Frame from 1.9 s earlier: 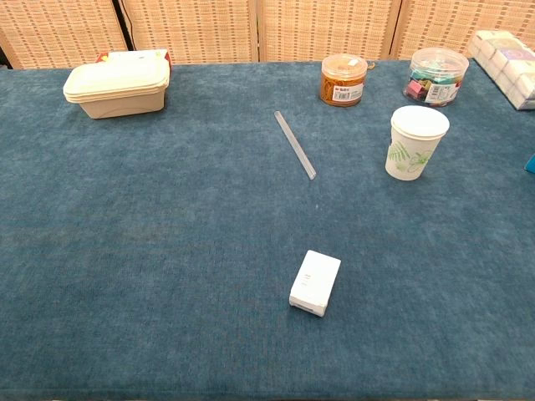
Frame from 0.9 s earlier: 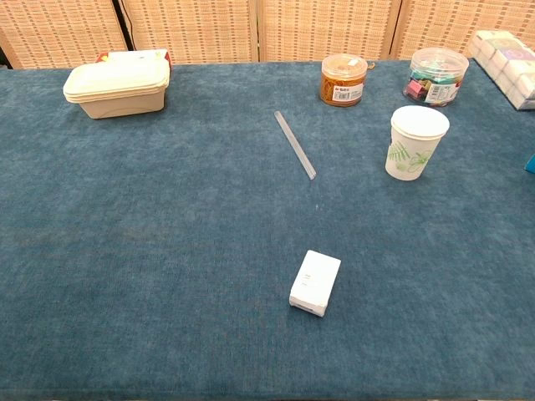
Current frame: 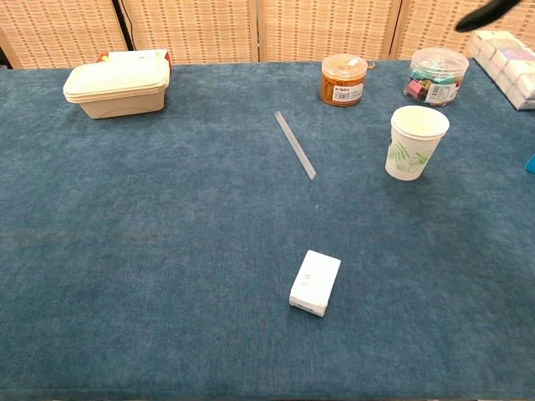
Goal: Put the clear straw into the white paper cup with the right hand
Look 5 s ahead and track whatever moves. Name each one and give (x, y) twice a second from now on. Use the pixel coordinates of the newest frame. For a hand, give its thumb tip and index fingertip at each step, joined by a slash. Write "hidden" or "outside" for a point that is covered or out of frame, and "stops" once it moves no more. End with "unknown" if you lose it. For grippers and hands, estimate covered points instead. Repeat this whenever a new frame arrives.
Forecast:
right robot hand: (457, 28)/(472, 0) (365, 47)/(363, 0) (314, 102)/(305, 45) (299, 132)/(287, 80) (300, 143)/(283, 96) (306, 147)/(284, 102) (301, 151)/(277, 108) (287, 153)/(262, 106) (287, 162)/(256, 109) (309, 168)/(269, 110) (332, 154)/(289, 95)

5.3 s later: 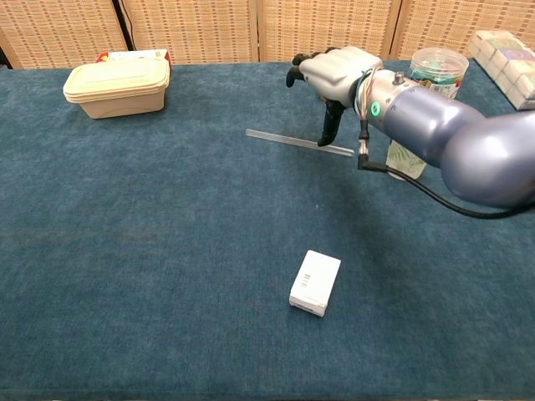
clear plastic straw: (300, 143) (300, 143) (300, 143) (300, 143) (300, 143) (301, 142) (302, 140) (298, 132) (285, 85) (269, 13) (348, 0)
right robot hand: (321, 144)/(289, 85) (306, 139)/(295, 102) (286, 143)/(282, 111) (277, 148)/(274, 118) (276, 145)/(274, 123) (279, 143)/(277, 127) (284, 142)/(282, 130) (282, 137)/(279, 126) (271, 88)/(271, 77) (255, 9)/(261, 0) outside

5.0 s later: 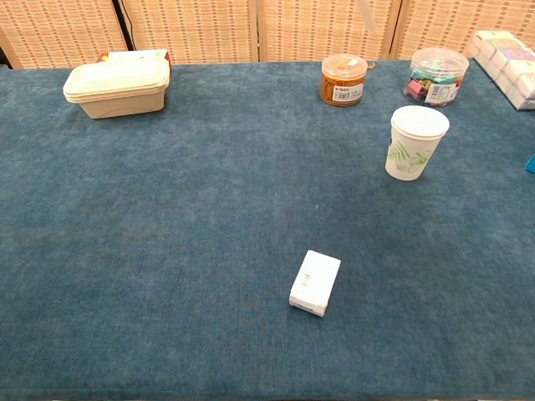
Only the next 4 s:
clear plastic straw: (348, 0) (389, 13) (391, 38) (399, 46) (403, 56) (404, 66) (404, 85) (396, 112) (396, 112)
right robot hand: outside (380, 2)/(387, 0) (384, 9)/(392, 0) (393, 16)/(401, 1) (397, 30)/(405, 9) (399, 48)/(405, 28) (400, 74)/(402, 49) (400, 89)/(393, 43) (447, 96)/(444, 6)

